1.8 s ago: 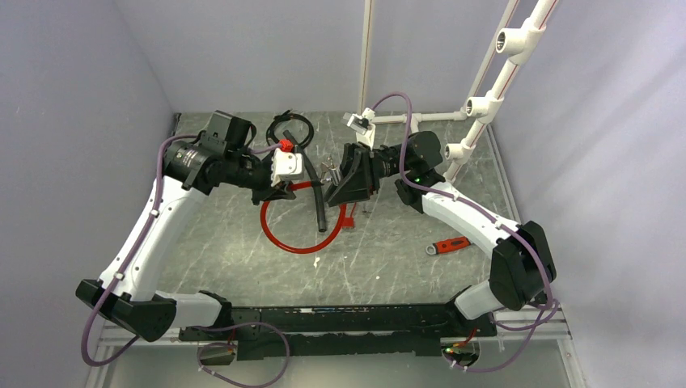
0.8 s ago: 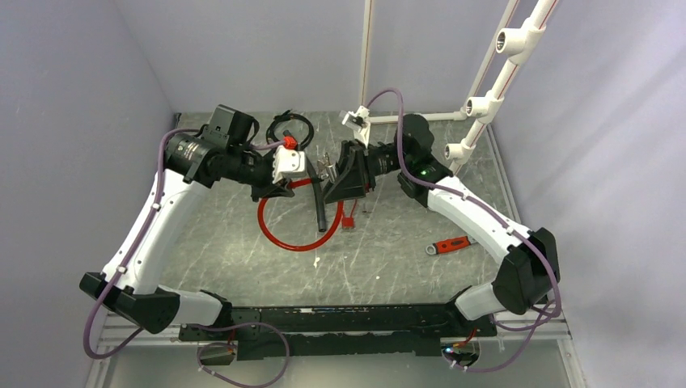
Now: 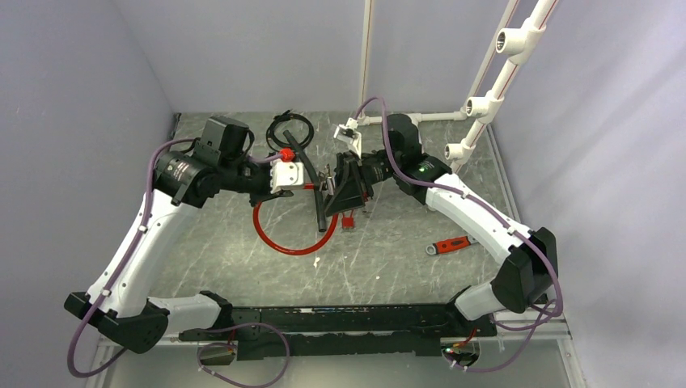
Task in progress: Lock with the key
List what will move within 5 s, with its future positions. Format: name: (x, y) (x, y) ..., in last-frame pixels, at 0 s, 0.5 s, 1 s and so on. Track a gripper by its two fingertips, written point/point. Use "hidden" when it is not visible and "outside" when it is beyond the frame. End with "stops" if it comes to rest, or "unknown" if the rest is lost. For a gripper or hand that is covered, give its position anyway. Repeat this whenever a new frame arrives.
red cable lock with keys: (299, 215) (308, 221) (316, 226) (320, 223) (324, 220) (326, 221) (330, 222) (332, 221) (333, 219) (341, 219) (341, 228)
robot's left gripper: (294, 190)/(294, 193) (297, 198)/(297, 201) (306, 211)/(306, 214) (315, 205)/(316, 208) (317, 203)/(318, 206) (319, 202)/(320, 205) (318, 203)/(319, 205) (320, 200)/(321, 202) (324, 199)/(325, 201) (317, 206)/(320, 219) (295, 198)/(300, 218)
robot's right gripper: (324, 213)/(321, 209) (322, 209)/(321, 205) (322, 211)/(322, 206) (317, 203)/(317, 196) (317, 205)/(316, 199) (316, 197)/(316, 191) (323, 199)/(326, 184) (322, 191)/(325, 180) (316, 189)/(318, 182) (321, 200)/(321, 191) (327, 207)/(325, 198)

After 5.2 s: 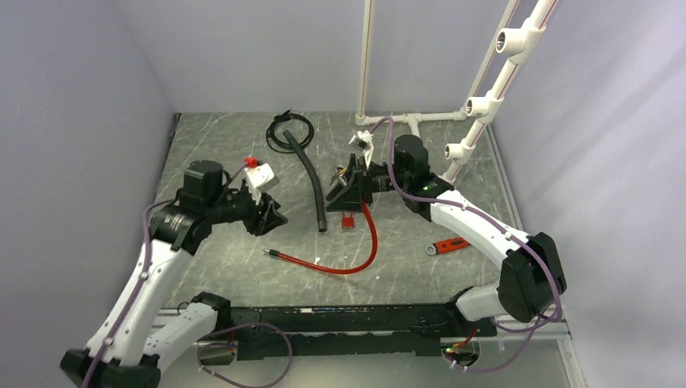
red cable lock with keys: (339, 236) (341, 240) (344, 248) (345, 253) (344, 254) (341, 252) (337, 248) (340, 244) (341, 240) (333, 233) (326, 232)
robot's left gripper: (280, 206)/(287, 219) (267, 225)/(275, 243) (272, 223)/(280, 235) (276, 239)/(286, 230) (285, 241)/(301, 237) (292, 247)/(301, 246) (290, 225)/(290, 225) (306, 226)/(306, 226) (319, 222)/(319, 222) (269, 206)/(281, 233) (292, 171)/(289, 198)
robot's right gripper: (326, 207)/(326, 198) (330, 206)/(334, 198) (335, 217)/(340, 210) (342, 227)/(349, 222) (340, 224)/(347, 219) (339, 222)/(346, 217) (332, 221)/(336, 216) (329, 228)/(328, 222) (328, 234)/(327, 228) (320, 214)/(318, 205) (310, 228)/(307, 219)

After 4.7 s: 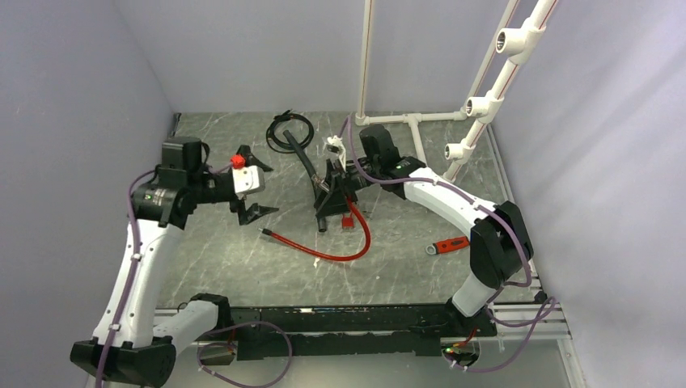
red cable lock with keys: (329, 230) (324, 233) (321, 232) (311, 222) (302, 213) (299, 209) (294, 209) (299, 213) (302, 215) (297, 203) (292, 190)
robot's left gripper: (273, 171)/(279, 207) (305, 182)/(298, 207) (314, 192)/(308, 209) (307, 197)/(305, 205) (267, 179)/(270, 186) (260, 170)/(263, 177) (268, 177)/(270, 185) (268, 172)/(269, 180) (300, 184)/(299, 193) (243, 169)/(267, 199) (248, 161)/(262, 172)
robot's right gripper: (316, 216)/(314, 207) (307, 229)/(303, 220) (304, 229)/(300, 221) (307, 230)/(302, 217) (321, 211)/(326, 191) (307, 180)/(317, 181) (270, 160)/(283, 172) (282, 169)/(299, 179) (293, 182)/(294, 183) (304, 184)/(304, 185) (304, 177)/(304, 178)

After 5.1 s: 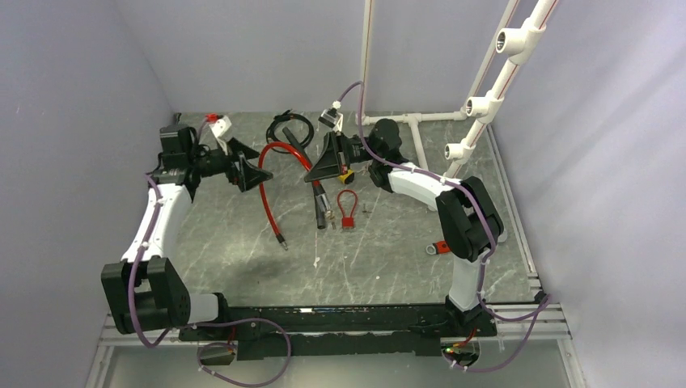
red cable lock with keys: (290, 187) (288, 190) (283, 192) (279, 188) (277, 187) (291, 193) (288, 194) (291, 204) (298, 206) (296, 198) (290, 169)
robot's left gripper: (258, 154)/(271, 174) (261, 143)/(271, 169) (268, 156)/(268, 156) (265, 157)/(266, 157) (264, 159)/(265, 160) (215, 165)/(239, 168) (233, 210)/(255, 210) (248, 221)/(267, 221) (270, 166)/(286, 177) (303, 180)/(306, 185) (295, 148)/(295, 149)
robot's right gripper: (304, 179)/(304, 179) (304, 196)/(304, 196) (315, 189)/(313, 189) (319, 174)/(323, 166) (328, 177)/(329, 175) (331, 169)/(333, 167) (329, 166)/(331, 164) (328, 149)/(328, 149) (333, 162)/(342, 152) (349, 179)/(367, 162) (358, 181)/(372, 163)

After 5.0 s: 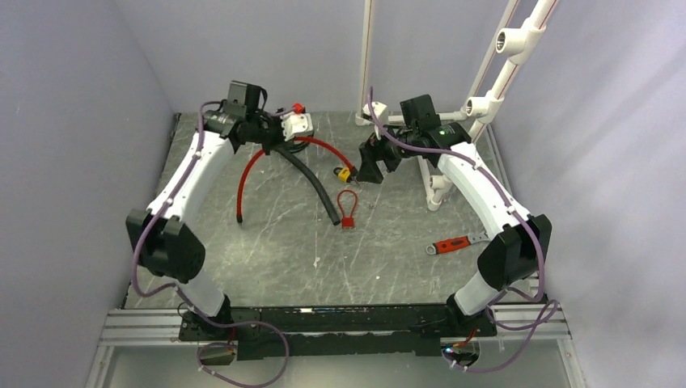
red cable lock with keys: (289, 168) (294, 166) (296, 161) (303, 133) (290, 96) (288, 98) (288, 94) (292, 77) (297, 62) (301, 55) (301, 54)
robot's left gripper: (294, 142)/(294, 143) (292, 138)/(293, 139) (293, 137)/(293, 138) (209, 109)/(239, 122) (222, 141)/(245, 152) (221, 134)/(243, 151) (243, 144)/(244, 145) (258, 87)/(259, 87) (276, 67)/(277, 66) (288, 76)/(289, 74) (286, 76)/(286, 75)
robot's right gripper: (357, 178)/(370, 160) (344, 173)/(351, 160) (345, 164)/(346, 161) (342, 131)/(345, 129) (330, 97)/(332, 95) (329, 100)/(332, 99) (326, 101)/(328, 100) (323, 93)/(323, 91) (316, 90)/(316, 87) stops

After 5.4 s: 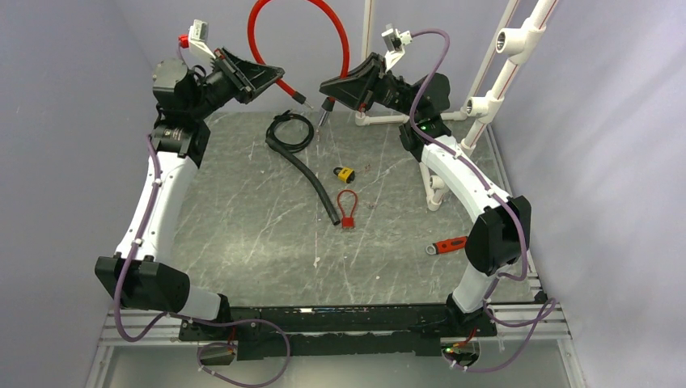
red cable lock with keys: (301, 54) (305, 53) (307, 51) (302, 54) (307, 56) (309, 58) (311, 59) (317, 64) (323, 69) (329, 74) (331, 76)
robot's left gripper: (281, 70)/(281, 69) (291, 71)/(291, 70) (292, 70)/(292, 69) (290, 75)/(291, 75) (298, 78)/(298, 77) (297, 76)/(297, 75) (295, 75)/(296, 75) (307, 91)/(308, 93) (311, 88)/(312, 89) (313, 95)/(315, 97) (318, 96)/(320, 97)
robot's right gripper: (320, 87)/(320, 85) (320, 87)/(320, 85) (320, 87)/(320, 84) (319, 87)/(320, 85) (319, 87)/(320, 85) (321, 89)/(322, 86) (323, 89)/(324, 87) (324, 91)/(325, 91) (324, 96)/(325, 97) stops

